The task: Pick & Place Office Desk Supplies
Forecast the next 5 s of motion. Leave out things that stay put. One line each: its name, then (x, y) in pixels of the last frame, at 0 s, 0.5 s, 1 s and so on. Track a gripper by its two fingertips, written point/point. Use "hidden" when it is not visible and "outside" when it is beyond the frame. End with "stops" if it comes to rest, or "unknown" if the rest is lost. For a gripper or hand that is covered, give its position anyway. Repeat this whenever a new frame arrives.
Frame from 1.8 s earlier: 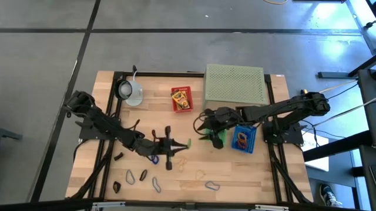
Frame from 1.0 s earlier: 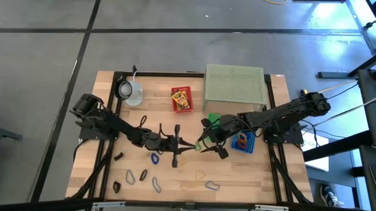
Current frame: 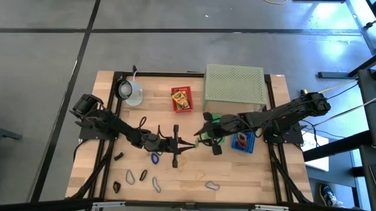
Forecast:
robot's left gripper: (196, 146)/(196, 146) (195, 143)/(195, 144) (194, 136)/(195, 143) (193, 136)/(195, 143) (193, 136)/(195, 143) (192, 137)/(193, 144) (179, 155)/(179, 161) (160, 163)/(161, 168) (155, 157)/(157, 162) (153, 159)/(155, 164) (156, 161)/(157, 162)
robot's right gripper: (195, 142)/(194, 136) (195, 139)/(194, 138) (208, 132)/(208, 131) (238, 133)/(239, 132) (243, 137)/(244, 136) (241, 140)/(245, 134) (237, 142)/(240, 136) (230, 136)/(233, 129) (229, 136)/(231, 128) stops

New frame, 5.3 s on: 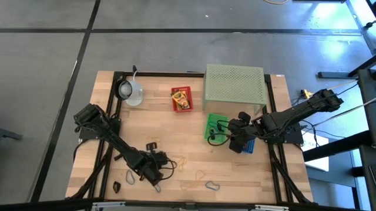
robot's left gripper: (163, 160)/(164, 161) (190, 164)/(190, 165) (205, 157)/(205, 158) (205, 157)/(205, 158) (206, 156)/(206, 157) (206, 157)/(206, 158) (205, 158)/(205, 159) (206, 153)/(206, 153) (207, 152)/(207, 152) (207, 151)/(207, 152) (206, 147)/(206, 154)
robot's right gripper: (227, 137)/(229, 130) (227, 137)/(229, 130) (227, 137)/(229, 130) (227, 137)/(229, 130) (214, 132)/(216, 125) (209, 136)/(212, 128) (215, 156)/(212, 147) (211, 156)/(208, 148) (211, 156)/(208, 148) (210, 152)/(209, 151) (222, 141)/(222, 140)

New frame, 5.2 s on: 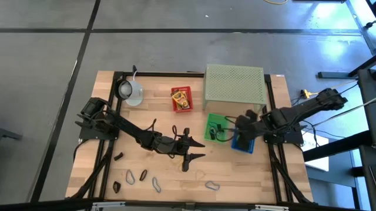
black oblong clip: (143, 175) (143, 175) (143, 175) (143, 175) hidden hidden hidden hidden (184, 147) (196, 150) (202, 150)
robot's left gripper: (205, 147)/(205, 154) (205, 147)/(205, 155) (197, 149)/(198, 156) (161, 164)/(164, 169) (144, 169)/(148, 174) (142, 169)/(147, 174) (145, 171)/(145, 171) (167, 154)/(167, 154) (194, 143)/(194, 144) (202, 149)/(202, 149) (204, 149)/(204, 149)
robot's right gripper: (235, 132)/(236, 131) (247, 134)/(248, 133) (245, 136)/(246, 134) (242, 137)/(247, 131) (240, 137)/(245, 131) (237, 133)/(242, 127) (233, 129)/(238, 124) (221, 132)/(224, 127) (212, 134)/(214, 128) (203, 152)/(202, 145) (201, 153)/(200, 143)

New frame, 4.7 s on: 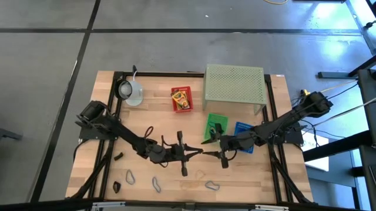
robot's left gripper: (203, 150)/(203, 150) (205, 147)/(205, 148) (205, 148)/(205, 148) (201, 140)/(202, 145) (192, 132)/(197, 138) (192, 132)/(196, 138) (192, 134)/(196, 140) (196, 155)/(198, 162) (159, 184)/(161, 189) (133, 180)/(138, 183) (131, 180)/(136, 183)
robot's right gripper: (202, 153)/(201, 144) (200, 153)/(199, 143) (200, 147)/(200, 146) (201, 146)/(201, 146) (214, 130)/(214, 130) (215, 131)/(215, 130) (215, 132)/(216, 130) (214, 134)/(217, 129) (211, 140)/(213, 134) stops

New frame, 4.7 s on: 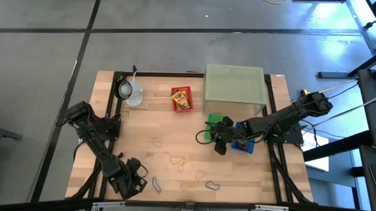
gray-blue carabiner: hidden hidden hidden hidden (177, 157) (193, 161) (199, 162) (202, 162) (203, 162) (202, 158) hidden
robot's left gripper: (132, 179)/(137, 182) (131, 179)/(135, 182) (135, 179)/(136, 179) (153, 167)/(153, 168) (182, 160)/(182, 160) (196, 170)/(196, 170) (202, 165)/(202, 166) (203, 167)/(203, 167) (203, 167)/(203, 167) (203, 166)/(203, 168) (194, 158)/(195, 166)
robot's right gripper: (211, 140)/(213, 134) (210, 140)/(212, 134) (210, 140)/(212, 134) (206, 140)/(208, 134) (201, 147)/(202, 139) (202, 160)/(200, 151) (202, 163)/(199, 154) (202, 162)/(199, 155) (201, 159)/(200, 157) (201, 159)/(201, 159) (204, 145)/(204, 145)

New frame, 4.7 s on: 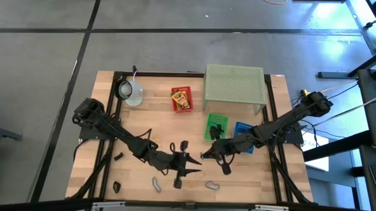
tan rubber band: (156, 142) (156, 142) (156, 142) (156, 142) hidden hidden hidden hidden hidden (190, 152) (194, 150)
robot's left gripper: (201, 165)/(201, 170) (191, 156)/(192, 164) (191, 154)/(193, 163) (191, 154)/(193, 163) (178, 163)/(180, 170) (157, 147)/(161, 153) (148, 136)/(153, 139) (150, 140)/(152, 141) (159, 142)/(159, 142) (183, 150)/(183, 150) (195, 153)/(195, 153)
robot's right gripper: (201, 158)/(201, 158) (209, 137)/(209, 137) (216, 126)/(216, 126) (215, 130)/(215, 129) (214, 131)/(216, 127) (210, 131)/(214, 125) (210, 132)/(215, 125) (211, 133)/(214, 126) (213, 132)/(217, 126) (205, 141)/(207, 133) (201, 158)/(199, 149)

